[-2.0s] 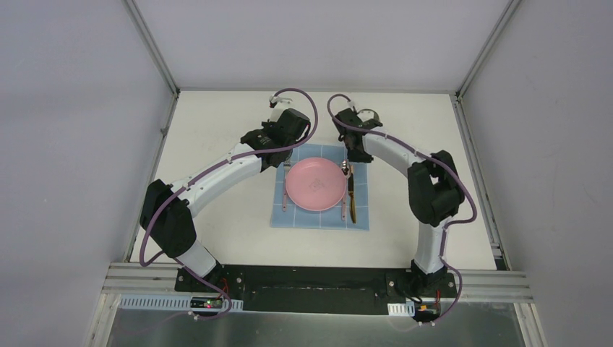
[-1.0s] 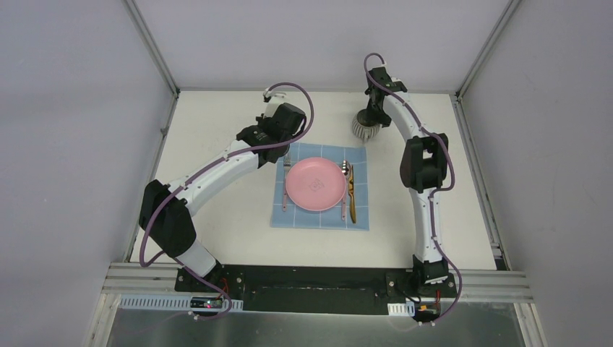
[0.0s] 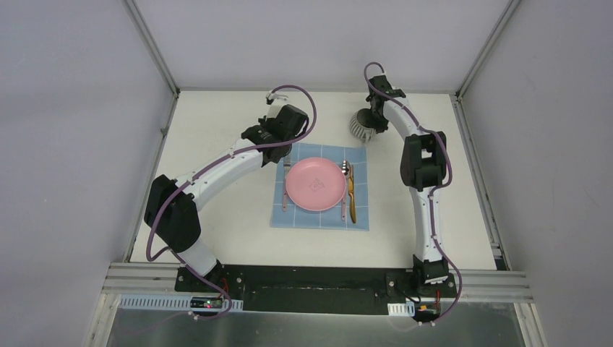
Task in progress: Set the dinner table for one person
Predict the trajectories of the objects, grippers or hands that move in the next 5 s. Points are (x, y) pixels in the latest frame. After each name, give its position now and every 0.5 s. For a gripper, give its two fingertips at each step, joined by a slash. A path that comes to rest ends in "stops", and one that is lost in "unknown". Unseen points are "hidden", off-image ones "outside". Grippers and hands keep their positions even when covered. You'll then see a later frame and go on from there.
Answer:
striped grey mug: (363, 126) (365, 129) (361, 128) (356, 136) (355, 142) (355, 146) (355, 151) stops
robot's right gripper: (373, 131)/(377, 132) (375, 134)/(379, 135) (372, 132)/(376, 133) (365, 140)/(370, 141) (366, 142)/(371, 142) (365, 155)/(370, 155) (366, 155)/(371, 155) (366, 154)/(371, 154) (366, 154)/(371, 154) (363, 151)/(372, 151) (369, 141)/(369, 141)

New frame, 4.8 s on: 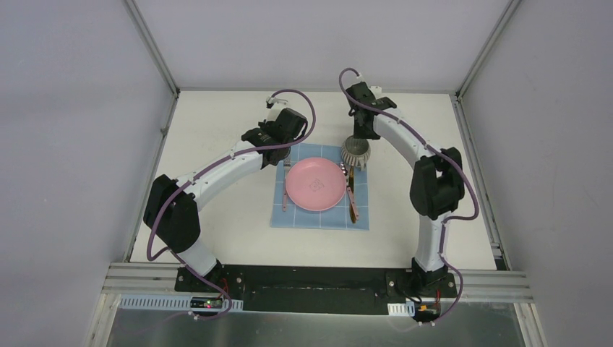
robot's right gripper: (364, 137)/(373, 137) (370, 179)/(370, 179) (363, 193)/(363, 193) (349, 202)/(349, 202) (344, 208)/(344, 208) (339, 208)/(339, 208) (337, 208)/(337, 208) (337, 209)/(337, 209) (332, 211)/(332, 211) (332, 211)/(332, 211) (339, 211)/(339, 211)

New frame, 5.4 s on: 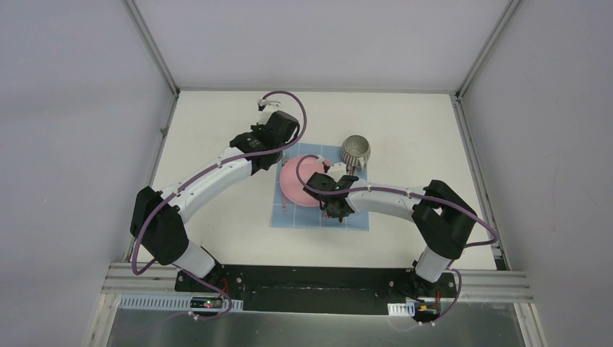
robot's right gripper: (341, 211)/(341, 211) (337, 208)/(337, 208) (327, 209)/(327, 209) (322, 213)/(322, 213) (324, 214)/(324, 214) (331, 217)/(331, 217) stops

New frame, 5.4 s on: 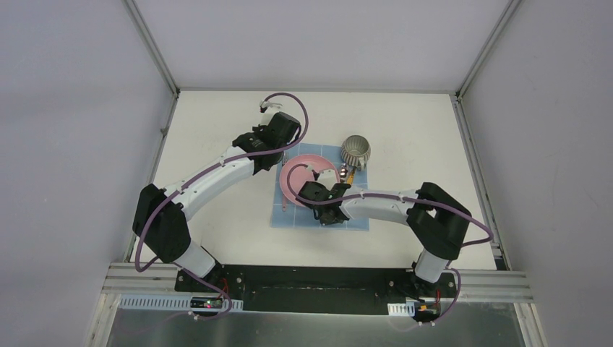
robot's left gripper: (268, 150)/(270, 150) (268, 150)/(270, 150) (268, 150)/(270, 150) (267, 148)/(269, 148) (264, 147)/(266, 147) (265, 149)/(267, 149) (265, 149)/(267, 149) (265, 149)/(267, 149) (265, 149)/(266, 149) (257, 139)/(259, 138) (265, 155)/(266, 155)
robot's right gripper: (333, 217)/(333, 217) (339, 218)/(339, 218) (342, 218)/(342, 218) (327, 187)/(327, 187) (328, 187)/(328, 187) (332, 182)/(332, 182) (338, 188)/(338, 188) (339, 187)/(339, 187) (332, 172)/(332, 172) (335, 159)/(335, 159) (367, 124)/(367, 124)

